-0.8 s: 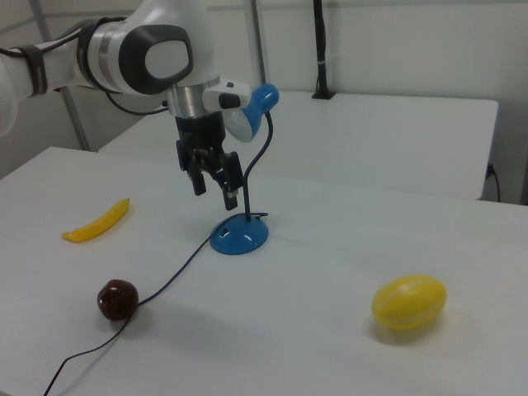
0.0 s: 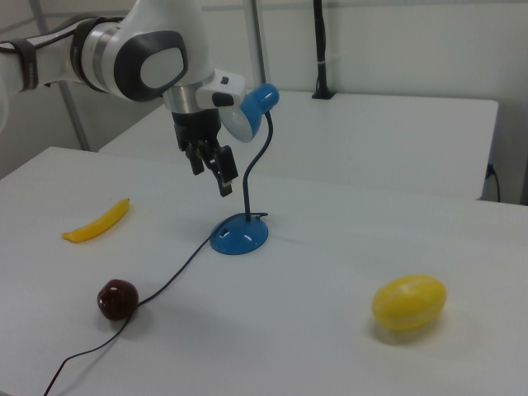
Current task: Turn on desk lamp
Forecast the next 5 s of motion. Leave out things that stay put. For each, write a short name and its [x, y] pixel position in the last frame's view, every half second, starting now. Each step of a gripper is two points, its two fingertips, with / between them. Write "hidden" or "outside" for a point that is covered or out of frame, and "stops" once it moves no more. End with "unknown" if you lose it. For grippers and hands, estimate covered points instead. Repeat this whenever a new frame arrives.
gripper: [226, 193]/[201, 174] [224, 190]/[209, 180] [231, 189]/[231, 189] [223, 208]/[222, 208] [225, 229]/[225, 229] [229, 233]/[229, 233] [230, 230]/[230, 230] [232, 221]/[231, 221] [228, 224]/[228, 224] [227, 229]/[227, 228] [228, 229]/[228, 229]

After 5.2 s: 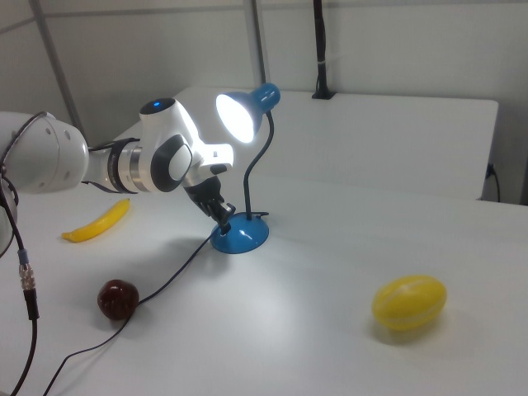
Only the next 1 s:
gripper: [228, 229]/[227, 229] [208, 220]/[207, 219] [188, 220]/[169, 213]

